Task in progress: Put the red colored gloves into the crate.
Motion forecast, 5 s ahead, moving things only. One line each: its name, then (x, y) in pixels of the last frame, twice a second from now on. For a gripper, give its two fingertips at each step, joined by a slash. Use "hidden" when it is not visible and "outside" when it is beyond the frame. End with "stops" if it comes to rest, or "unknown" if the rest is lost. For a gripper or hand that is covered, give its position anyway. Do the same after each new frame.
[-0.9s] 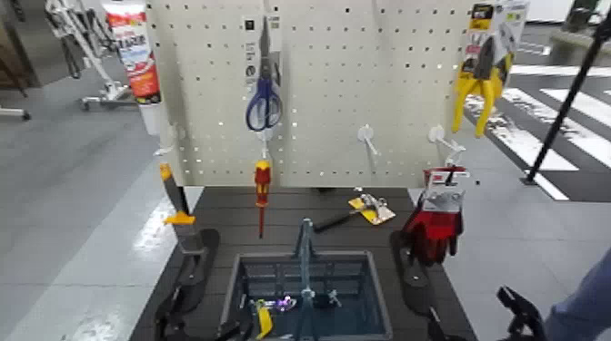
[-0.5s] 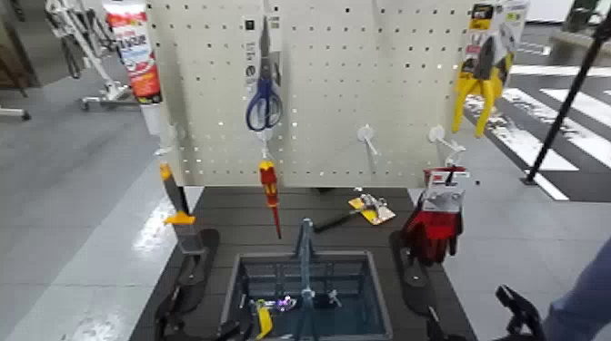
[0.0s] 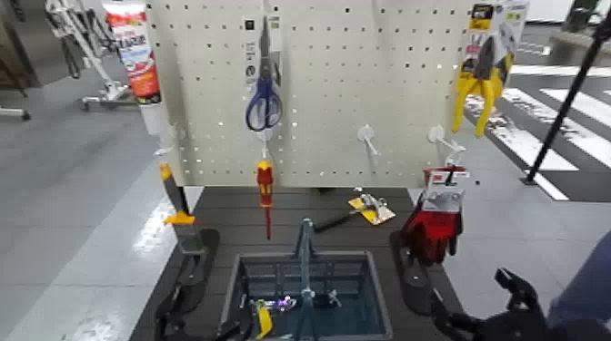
red work gloves: (437, 215) (437, 215) (437, 215) (437, 215) (437, 215) (437, 215) (437, 215) (436, 216) (427, 212) (425, 209) (427, 204)
robot's left gripper: (184, 295)/(246, 303) (187, 292)/(249, 301) (186, 290)/(248, 299) (188, 288)/(249, 298) (191, 287)/(251, 298) (194, 286)/(254, 297) stops
robot's right gripper: (436, 299)/(501, 276) (459, 255)/(512, 236) (461, 227)/(502, 208) (464, 211)/(498, 191) (451, 209)/(478, 188) (446, 206)/(470, 184) (438, 205)/(460, 182) (428, 207)/(449, 184) (424, 198)/(434, 187) (425, 194)/(426, 193) (427, 191)/(428, 190)

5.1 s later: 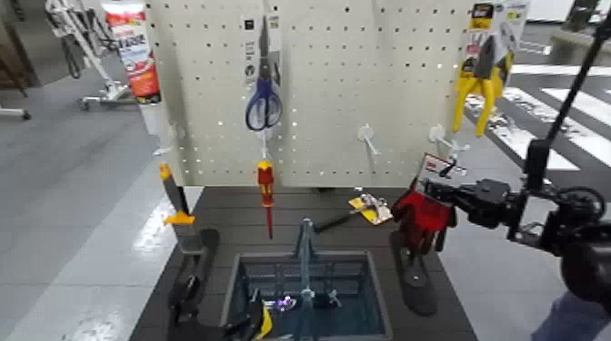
red work gloves: (428, 203) (432, 193) (429, 202) (405, 224) (369, 252) (348, 274) (336, 290) (324, 307) stops
robot's right gripper: (429, 189)/(430, 188) (435, 177)/(436, 176) (430, 186)/(431, 185) (404, 209)/(405, 208) (365, 236)/(365, 235) (343, 252)/(343, 251) (339, 258)/(340, 257) (342, 274)/(354, 252) (348, 283)/(366, 246) (361, 271)/(386, 237) (398, 275)/(444, 248)

